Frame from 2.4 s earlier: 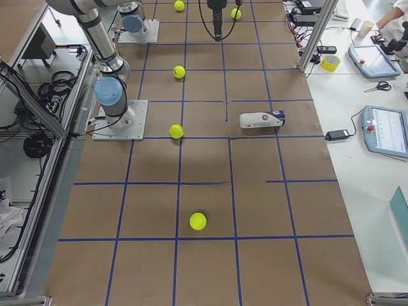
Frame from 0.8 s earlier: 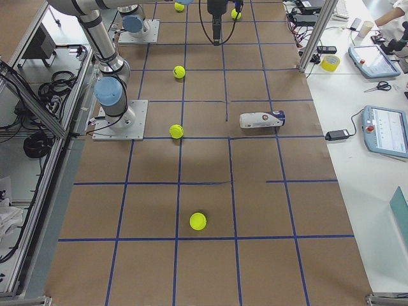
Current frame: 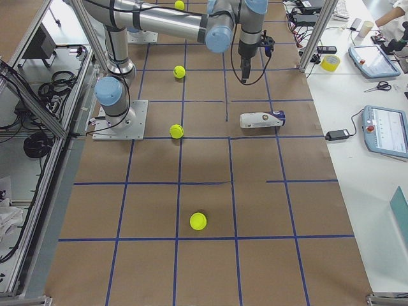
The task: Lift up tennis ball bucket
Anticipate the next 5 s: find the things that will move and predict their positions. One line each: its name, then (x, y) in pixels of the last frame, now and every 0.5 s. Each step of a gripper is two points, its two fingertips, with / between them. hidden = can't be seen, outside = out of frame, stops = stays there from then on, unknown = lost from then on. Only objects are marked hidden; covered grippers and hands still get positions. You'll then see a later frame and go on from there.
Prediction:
white and blue tennis ball can: (262, 120) (262, 120) (262, 120) (262, 120) (262, 120) (261, 113) (260, 100) (258, 88) (255, 75) (249, 62) (242, 58)
robot's right gripper: (243, 70)/(244, 83) (257, 94)/(260, 108) (261, 107)/(265, 121) (261, 114)/(265, 127) (260, 116)/(263, 129) (260, 117)/(263, 129) (262, 116)/(264, 125) (258, 94)/(263, 102) (250, 75)/(258, 81) (243, 64)/(254, 66) (237, 57)/(248, 56)

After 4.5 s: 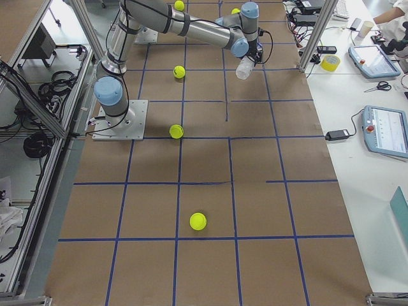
white and blue tennis ball can: (249, 62) (243, 58) (237, 54) (232, 53) (228, 53) stops
robot's left gripper: outside outside outside outside outside outside outside outside outside (217, 6)/(219, 8) (220, 20)/(222, 20)
robot's right gripper: (243, 65)/(254, 67) (237, 58)/(249, 57) (229, 56)/(239, 54) (223, 55)/(234, 52) (222, 56)/(232, 54) (220, 56)/(234, 53) (225, 53)/(239, 51) (232, 48)/(247, 48) (241, 51)/(257, 55) (235, 50)/(251, 57) (229, 41)/(241, 51)

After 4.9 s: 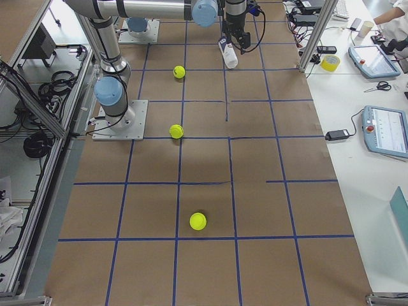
white and blue tennis ball can: (228, 54) (228, 54) (228, 54) (228, 54) (229, 52) (232, 48) (235, 45) (238, 40) (241, 36) stops
robot's left gripper: (219, 17)/(222, 17) (222, 28)/(225, 28) (224, 36)/(227, 35) (223, 41)/(226, 40) (224, 42)/(226, 42) (227, 40)/(228, 40) (235, 32)/(235, 32) (240, 21)/(240, 21) (242, 20)/(242, 20) (242, 27)/(242, 27) (242, 27)/(242, 31)
robot's right gripper: (230, 44)/(242, 53) (229, 36)/(237, 47) (226, 35)/(230, 47) (225, 38)/(228, 50) (225, 39)/(225, 52) stops

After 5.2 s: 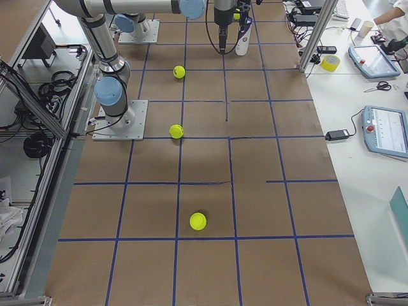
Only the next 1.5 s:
robot's left gripper: (241, 25)/(242, 29) (238, 8)/(238, 16) outside outside

